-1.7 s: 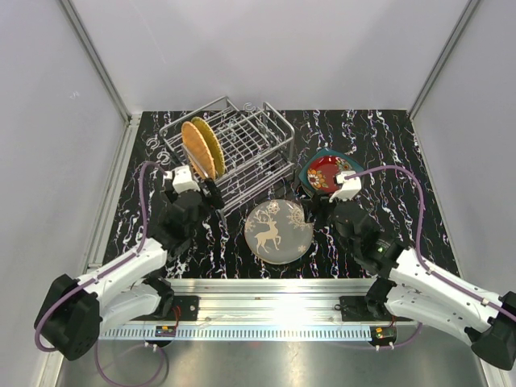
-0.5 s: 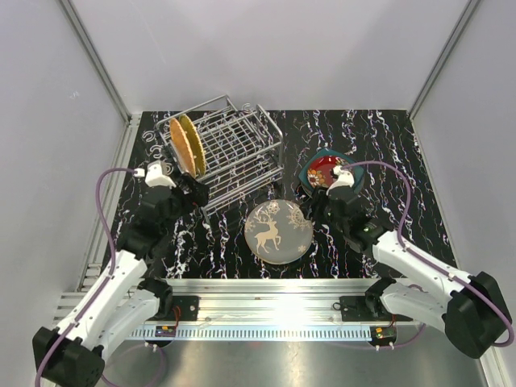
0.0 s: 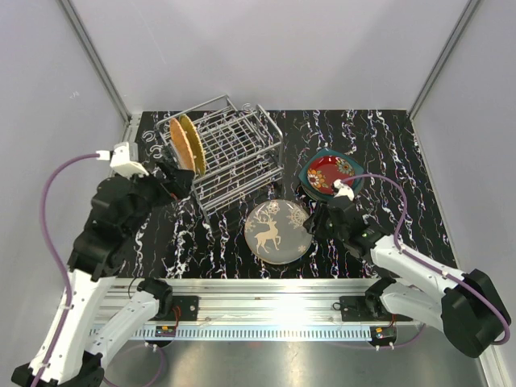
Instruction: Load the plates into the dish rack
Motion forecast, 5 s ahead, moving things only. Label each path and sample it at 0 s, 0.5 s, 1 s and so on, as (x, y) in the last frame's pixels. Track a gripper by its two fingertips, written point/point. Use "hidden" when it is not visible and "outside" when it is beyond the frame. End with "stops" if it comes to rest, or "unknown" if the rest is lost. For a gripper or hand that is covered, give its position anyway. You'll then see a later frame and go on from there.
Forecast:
gray reindeer plate: (279, 231) (279, 231) (279, 231) (277, 231) (276, 231) (274, 231) (275, 231) (277, 231) (286, 232) stops
robot's left gripper: (165, 177)/(192, 170) (133, 181)/(168, 178) (133, 192)/(167, 188) (142, 191)/(176, 188) (147, 193)/(179, 191) (147, 193)/(180, 191) (148, 193)/(181, 191) (152, 193)/(184, 192) (181, 190)/(206, 194) (221, 205)/(232, 210) (247, 223)/(255, 226)
robot's right gripper: (305, 224)/(315, 226) (309, 230)/(316, 232) (311, 230)/(316, 231) (310, 230)/(312, 230) (305, 228)/(309, 229) (298, 228)/(305, 230) (300, 228)/(302, 229) (307, 228)/(307, 228) (316, 229)/(316, 229) (318, 230)/(318, 230) (320, 231)/(320, 231)

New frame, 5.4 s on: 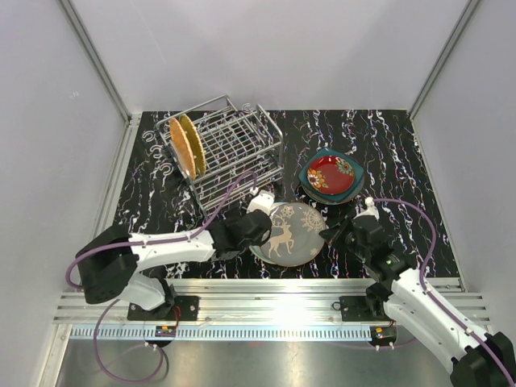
gray reindeer plate: (293, 235) (294, 235) (294, 235) (294, 235) (294, 235) (295, 235) (299, 234) (302, 205) (295, 163) (271, 125) (236, 127)
robot's left gripper: (256, 226)/(261, 228) (256, 223)/(259, 224) (258, 224)/(260, 225) (258, 224)/(261, 225) (258, 224)/(261, 225) (254, 224)/(261, 226) (250, 209)/(266, 217) (228, 168)/(252, 183) (179, 124)/(209, 126) (134, 176)/(167, 171) (130, 191)/(164, 186)
robot's right gripper: (322, 233)/(322, 233) (323, 235)/(324, 235) (323, 235)/(326, 237) (319, 234)/(324, 238) (316, 234)/(318, 235) (318, 232)/(318, 232) (322, 230)/(322, 230) (326, 201)/(326, 201) (322, 156)/(323, 156) (296, 109)/(296, 109) (256, 114)/(257, 114)

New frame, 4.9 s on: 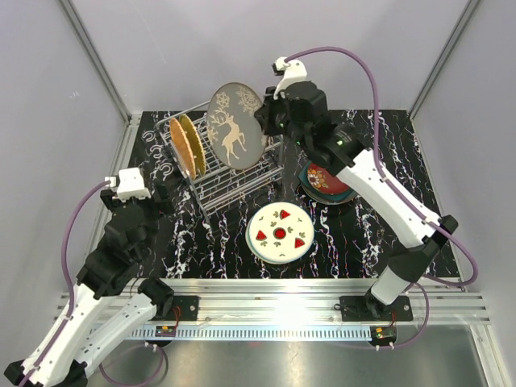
gray reindeer plate: (237, 126) (234, 134) (228, 128) (222, 136) (213, 140) (207, 140) hidden hidden hidden hidden hidden
robot's left gripper: (129, 191)/(163, 186) (133, 191)/(167, 187) (135, 191)/(169, 187) (135, 191)/(169, 187) (135, 191)/(169, 187) (136, 191)/(170, 188) (137, 191)/(171, 188) stops
robot's right gripper: (258, 113)/(258, 113) (251, 120)/(252, 120) (245, 115)/(246, 115) (235, 123)/(235, 123) (227, 128)/(227, 128) (217, 126)/(217, 126) (212, 124)/(213, 124) (208, 126)/(210, 125) (201, 126)/(205, 124) stops

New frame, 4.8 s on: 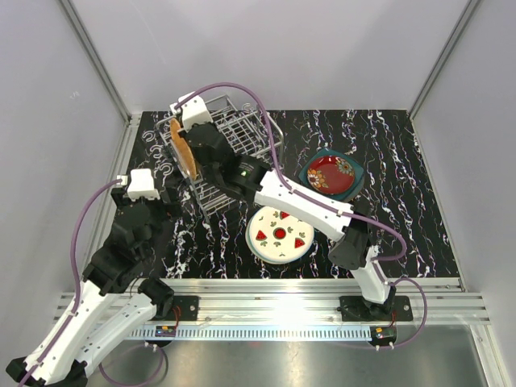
robot's right gripper: (199, 127)/(204, 125) (204, 124)/(208, 122) (202, 128)/(207, 126) (201, 142)/(208, 138) (200, 139)/(215, 131) (220, 142)/(243, 133) (293, 195)/(306, 195) (310, 234)/(322, 238) (309, 237)/(311, 238) (318, 240)/(318, 240) (312, 243)/(312, 243)

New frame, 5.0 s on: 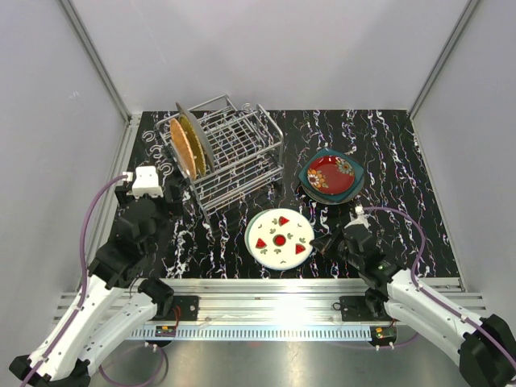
white watermelon plate: (281, 239) (276, 237) (279, 235) (283, 233) (286, 234) (287, 234) (288, 235) (288, 234) (288, 234) (288, 234) (292, 229)
robot's left gripper: (142, 192)/(175, 190) (147, 191)/(179, 191) (216, 202)/(230, 216) (245, 223)/(252, 232) (261, 230)/(268, 233) (254, 231)/(262, 233) (257, 230)/(261, 230) (258, 229)/(262, 230) (258, 229)/(263, 230) (258, 229)/(263, 230) (257, 219)/(272, 224)
robot's right gripper: (312, 243)/(312, 243) (307, 239)/(307, 239) (309, 236)/(309, 236) (314, 236)/(314, 236) (315, 235)/(316, 236) (315, 234)/(318, 237) (314, 234)/(320, 239) (307, 236)/(313, 241) (308, 234)/(310, 235) (307, 235)/(308, 236) (310, 232)/(311, 233)

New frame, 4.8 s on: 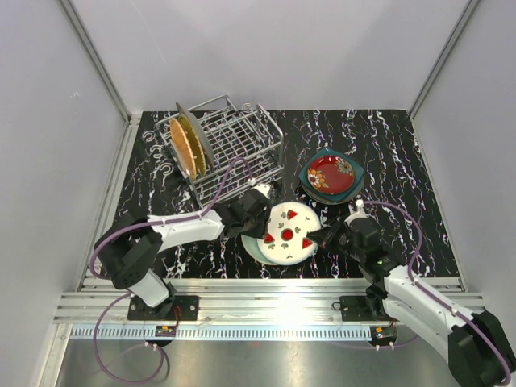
white watermelon plate: (289, 233) (298, 222) (299, 185) (281, 142) (246, 132) (234, 139) (222, 137) (214, 133) (212, 132) (210, 136) (209, 135)
robot's left gripper: (257, 229)/(267, 232) (253, 192)/(276, 202) (186, 155)/(220, 168) (133, 166)/(170, 164) (127, 192)/(161, 185) (131, 192)/(165, 186) (132, 193)/(166, 186) stops
robot's right gripper: (308, 235)/(309, 236) (317, 226)/(318, 226) (323, 189)/(325, 189) (307, 137)/(309, 137) (266, 127)/(268, 127) (253, 135)/(255, 134) (236, 134)/(238, 133) (227, 129)/(229, 129) (225, 128)/(227, 128) (222, 135)/(224, 134) (217, 134)/(226, 132)

